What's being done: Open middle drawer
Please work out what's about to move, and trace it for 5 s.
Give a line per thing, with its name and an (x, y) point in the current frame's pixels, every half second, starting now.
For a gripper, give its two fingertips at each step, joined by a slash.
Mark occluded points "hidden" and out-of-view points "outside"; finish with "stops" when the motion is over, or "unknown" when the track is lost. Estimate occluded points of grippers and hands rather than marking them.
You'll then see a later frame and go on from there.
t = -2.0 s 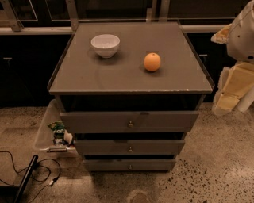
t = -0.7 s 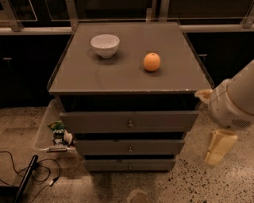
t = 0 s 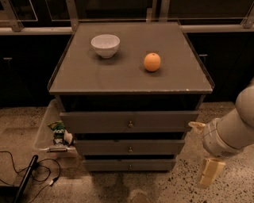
robot gripper: (189, 124)/(202, 187) (188, 125)/(201, 186) (186, 131)/(194, 184) (181, 136)/(188, 182) (175, 137)/(182, 182) (169, 138)/(176, 181) (163, 137)/(169, 178) (157, 135)/(164, 175) (154, 134)/(161, 172) (153, 133)/(159, 169) (152, 135)/(156, 162)

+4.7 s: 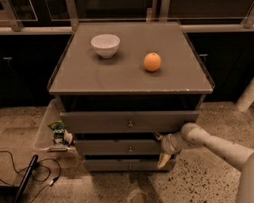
grey drawer with brass knob: (129, 146) (129, 146) (129, 148) (129, 152) (129, 152) (129, 153) (129, 156) (129, 160) stops
robot gripper: (153, 132)/(159, 168) (151, 136)/(154, 159) (151, 142)/(153, 157) (151, 148)/(153, 160) (150, 150)/(153, 161) (156, 150)/(157, 164) (159, 157)/(160, 171) (161, 164)/(162, 178) (162, 166)/(162, 181) (162, 167)/(162, 183) (162, 168)/(162, 184)

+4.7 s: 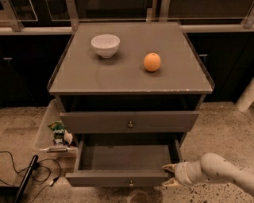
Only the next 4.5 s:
robot gripper: (162, 168)/(162, 184) (162, 168)/(162, 184) (163, 169)/(163, 183) (163, 170)/(163, 183) (163, 170)/(163, 183) (163, 169)/(165, 188) (165, 161)/(171, 201) (168, 156)/(175, 201) (174, 148)/(183, 198) (179, 142)/(189, 193)

